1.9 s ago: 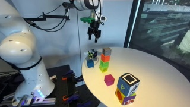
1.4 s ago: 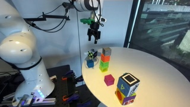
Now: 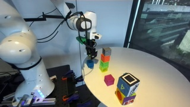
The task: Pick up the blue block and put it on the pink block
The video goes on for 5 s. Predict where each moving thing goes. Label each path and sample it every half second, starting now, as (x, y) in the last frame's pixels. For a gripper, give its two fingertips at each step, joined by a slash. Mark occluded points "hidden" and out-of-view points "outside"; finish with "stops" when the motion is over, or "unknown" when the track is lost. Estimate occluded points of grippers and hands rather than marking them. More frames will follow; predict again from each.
gripper: (92, 59)/(88, 55) (92, 62)/(88, 58) (92, 64)/(88, 59) (92, 65)/(87, 61) (92, 65)/(87, 61) (92, 63)/(88, 59) (93, 63)/(88, 59) (92, 64)/(88, 59) (92, 64)/(88, 61) (92, 63)/(90, 61) (92, 62)/(90, 60)

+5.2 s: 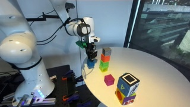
blue block: (91, 63) (93, 64) (96, 65) (98, 66) (104, 67) (109, 68) (110, 71) (110, 74) stops
gripper: (92, 62)/(89, 60) (91, 61)/(89, 59) (94, 63)/(92, 60) (99, 65)/(97, 62) (105, 66)/(102, 62) (110, 67)/(107, 64) (113, 71)/(109, 68) (112, 72)/(108, 69) (111, 74)/(108, 71) (112, 74)/(107, 70) (112, 70)/(105, 65)

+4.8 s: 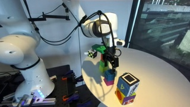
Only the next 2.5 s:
gripper: (113, 73)/(106, 67) (108, 65)/(101, 60) (99, 57)/(94, 53) (95, 47)/(89, 42) (93, 39)/(87, 36) (92, 38)/(87, 35)

